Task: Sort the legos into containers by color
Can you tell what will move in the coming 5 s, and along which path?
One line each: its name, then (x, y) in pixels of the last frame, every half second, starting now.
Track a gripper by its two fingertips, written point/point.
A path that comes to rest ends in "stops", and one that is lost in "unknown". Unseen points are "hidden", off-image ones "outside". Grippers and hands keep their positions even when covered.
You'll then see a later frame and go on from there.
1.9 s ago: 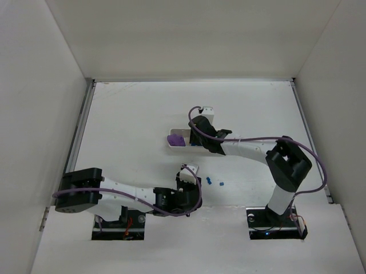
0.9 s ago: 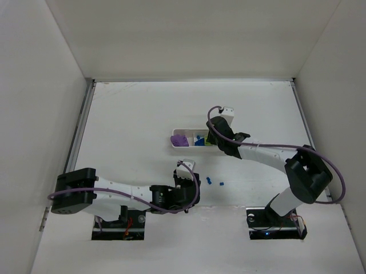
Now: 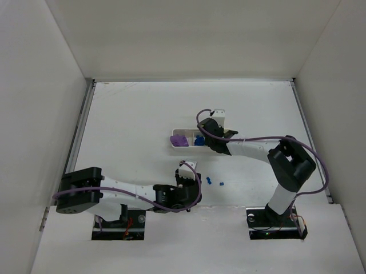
robot's left gripper: (191, 178)/(201, 181) (190, 178)/(199, 180) (187, 177)/(196, 180) (186, 177)/(195, 179) (188, 179)/(198, 182) (192, 180)/(201, 183) (196, 180)/(205, 183) (203, 177)/(212, 180) (206, 175)/(212, 178) (204, 175)/(207, 176) (195, 157)/(199, 158)
robot's right gripper: (212, 138)/(213, 139) (206, 137)/(207, 136) (205, 140)/(205, 140) (206, 134)/(206, 134) (220, 134)/(220, 134) (223, 137)/(223, 137) (225, 130)/(229, 131) (227, 153)/(228, 153) (227, 156)/(231, 157) (226, 165)/(233, 167) (221, 180)/(227, 180)

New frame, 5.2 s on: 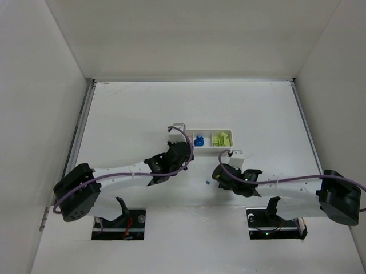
robot's left gripper: (189, 146)/(192, 146) (194, 141)/(197, 141) (198, 139)/(204, 139) (192, 136)/(200, 136) (184, 167)/(192, 168) (197, 181)/(205, 184) (204, 182)/(213, 186) (209, 180)/(213, 181) (206, 169)/(209, 170) (200, 137)/(204, 138) (190, 135)/(210, 138)
robot's right gripper: (221, 181)/(226, 181) (218, 182)/(224, 183) (219, 182)/(222, 182) (219, 175)/(221, 175) (207, 140)/(210, 140) (204, 135)/(210, 136) (216, 142)/(223, 143) (219, 146)/(225, 147) (229, 148)/(234, 150) (238, 154)/(241, 156) (236, 153)/(244, 158)

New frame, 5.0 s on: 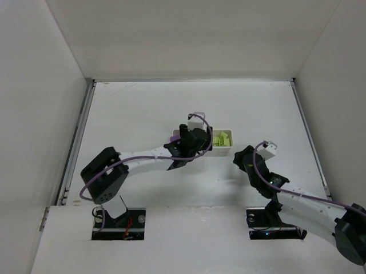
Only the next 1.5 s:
robot's left gripper: (192, 136)/(210, 138) (146, 141)/(167, 136) (122, 166)/(139, 153) (124, 170)/(140, 157)

